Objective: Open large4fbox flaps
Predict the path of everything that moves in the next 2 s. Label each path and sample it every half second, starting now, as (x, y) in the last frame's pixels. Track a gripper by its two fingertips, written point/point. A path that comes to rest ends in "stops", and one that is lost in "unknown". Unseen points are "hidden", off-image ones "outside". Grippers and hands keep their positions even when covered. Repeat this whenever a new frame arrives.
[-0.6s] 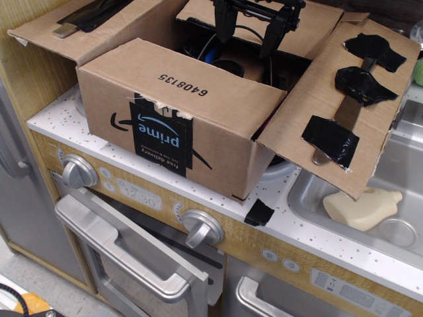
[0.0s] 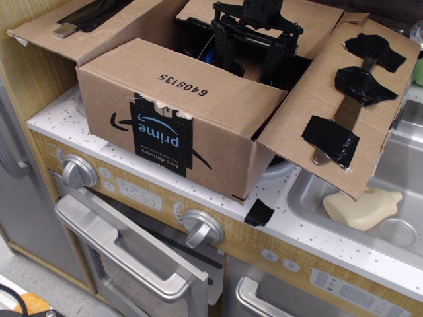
cardboard box flap: (181, 86) (181, 86) (185, 65) (169, 66) (153, 66)
black robot gripper: (222, 76)/(260, 90) (217, 88)/(257, 102) (209, 70)/(251, 85) (188, 70)/(233, 85) (167, 71)/(214, 86)

